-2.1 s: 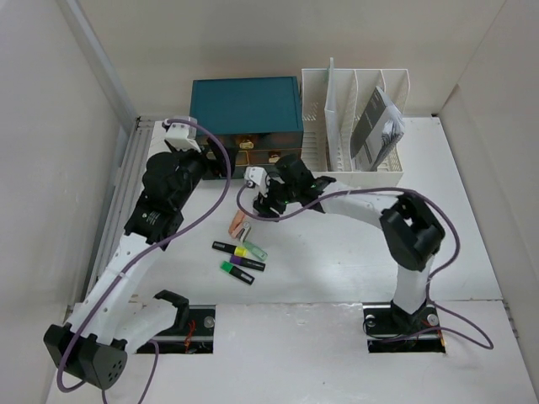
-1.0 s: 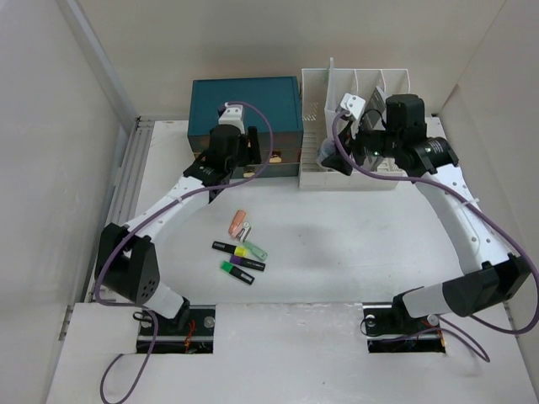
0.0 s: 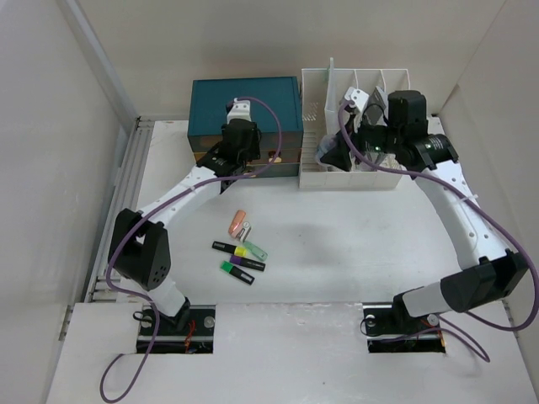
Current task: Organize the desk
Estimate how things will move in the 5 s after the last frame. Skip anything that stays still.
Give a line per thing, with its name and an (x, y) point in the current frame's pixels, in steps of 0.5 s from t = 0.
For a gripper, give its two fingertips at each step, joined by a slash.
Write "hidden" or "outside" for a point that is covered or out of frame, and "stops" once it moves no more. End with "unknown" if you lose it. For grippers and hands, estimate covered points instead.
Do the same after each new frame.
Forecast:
clear round tub of clips: (327, 149) (315, 134) (280, 133) (275, 138) (277, 144) (279, 146) (279, 142) (279, 138) (279, 138) hidden hidden
wide translucent drawer: (246, 141) (246, 147) (246, 154) (246, 158) (246, 158) (246, 154) (246, 145) (246, 141) stops
robot's left gripper: (241, 145)/(252, 144) (242, 153)/(254, 153) (242, 163)/(254, 163) (241, 171)/(253, 171) (241, 171)/(253, 170) (242, 166)/(253, 165) (241, 147)/(253, 145) (231, 159)/(260, 156) (189, 162)/(224, 157) (163, 186)/(197, 175) (161, 186)/(196, 174)
robot's right gripper: (320, 158)/(329, 141) (307, 141)/(316, 129) (272, 143)/(282, 129) (267, 143)/(280, 130) (270, 151)/(283, 138) (276, 147)/(291, 132) (319, 120)/(326, 115) (312, 156)/(332, 137) (281, 183)/(299, 164) (261, 182)/(275, 175) (261, 175)/(275, 171)

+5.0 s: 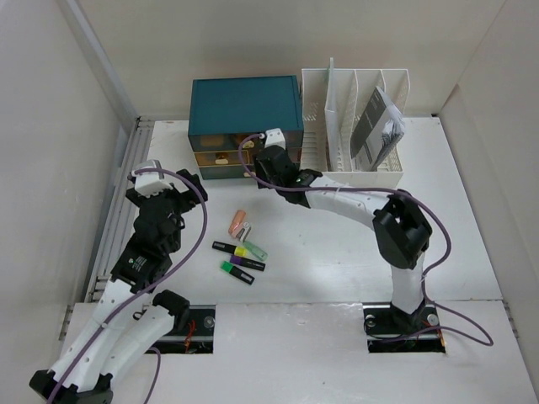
small red drawer: (275, 156) (275, 156) (275, 156) (275, 157) (276, 165) stops
robot's right gripper: (261, 175)/(275, 171) (266, 162)/(283, 160) (268, 159)/(283, 157) (271, 159)/(282, 158) (273, 177)/(285, 175) (262, 191)/(287, 185) (253, 228)/(257, 206) (250, 233)/(242, 219) (251, 235)/(243, 222) (248, 232)/(242, 219) (246, 234)/(241, 226)

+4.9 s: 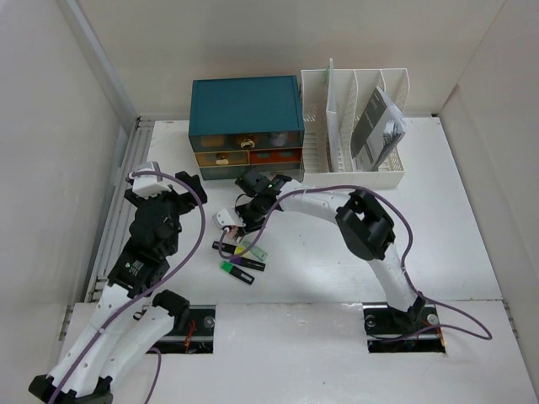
small red drawer: (276, 167) (276, 167) (276, 167) (276, 167) (276, 167) (276, 167) (276, 167) (276, 164) (276, 158) stops
small white stapler: (242, 231) (238, 223) hidden hidden hidden hidden (274, 169) hidden hidden hidden (274, 154)
robot's left gripper: (162, 185)/(196, 175) (161, 185)/(196, 175) (162, 185)/(196, 175) (161, 186)/(196, 175) (162, 185)/(196, 175) (162, 185)/(196, 175) (162, 185)/(196, 175) (162, 185)/(196, 175) (162, 185)/(196, 175) (164, 185)/(199, 175) (205, 173)/(223, 169)
robot's right gripper: (246, 234)/(241, 225) (246, 231)/(242, 222) (245, 202)/(243, 191) (261, 172)/(263, 161) (276, 159)/(280, 148) (276, 155)/(276, 154) (268, 179)/(268, 179) (272, 188)/(272, 188) (277, 156)/(277, 156) (266, 173)/(269, 162) (313, 115)/(326, 102)

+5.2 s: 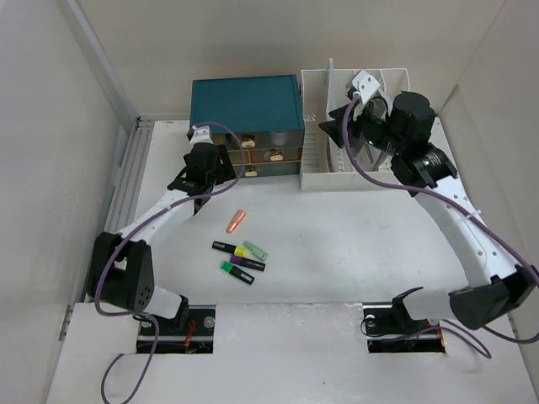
robot's left gripper: (210, 172)/(229, 167) (209, 165)/(229, 161) (214, 162)/(228, 159) (218, 162)/(229, 160) (219, 181)/(230, 177) (216, 198)/(246, 191) (175, 166)/(210, 157) (129, 195)/(157, 178) (123, 201)/(149, 183) stops
robot's right gripper: (319, 122)/(328, 112) (317, 136)/(325, 125) (315, 139)/(323, 128) (314, 143)/(322, 132) (312, 149)/(319, 139) (304, 177)/(309, 156) (267, 241)/(265, 229) (243, 222)/(239, 212) (243, 224)/(237, 215) (240, 226)/(232, 216) (244, 236)/(236, 230)

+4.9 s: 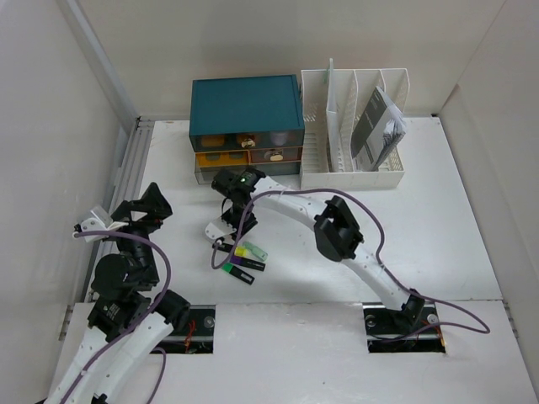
robot's right gripper: (244, 235)/(235, 229) (243, 238)/(239, 233) (228, 206)/(226, 199) (222, 175)/(223, 168) (228, 160)/(230, 153) (225, 165)/(228, 150) (232, 196)/(232, 184) (252, 249)/(256, 234) (245, 253)/(253, 238) (249, 252)/(257, 238) (250, 250)/(255, 242)

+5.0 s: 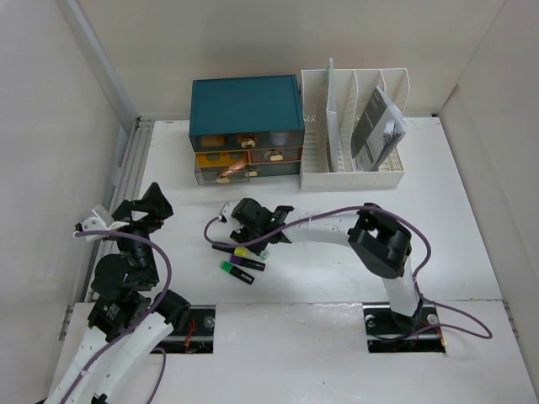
pastel green highlighter: (257, 249) (255, 250) (248, 230) hidden hidden hidden hidden (237, 176) (236, 173) hidden hidden
robot's left gripper: (126, 199)/(154, 182) (126, 199)/(154, 182) (126, 199)/(153, 182) (126, 199)/(153, 182) (127, 198)/(155, 182) (129, 197)/(157, 181) (129, 198)/(157, 181) (128, 198)/(157, 181) (128, 198)/(157, 181) (128, 198)/(157, 181) (136, 193)/(163, 180)
robot's right gripper: (250, 250)/(255, 242) (245, 251)/(248, 245) (235, 218)/(237, 212) (240, 163)/(241, 157) (227, 153)/(228, 147) (222, 162)/(223, 156) (220, 160)/(221, 158) (224, 174)/(224, 174) (239, 173)/(239, 173) (245, 156)/(245, 156) (250, 188)/(257, 170)

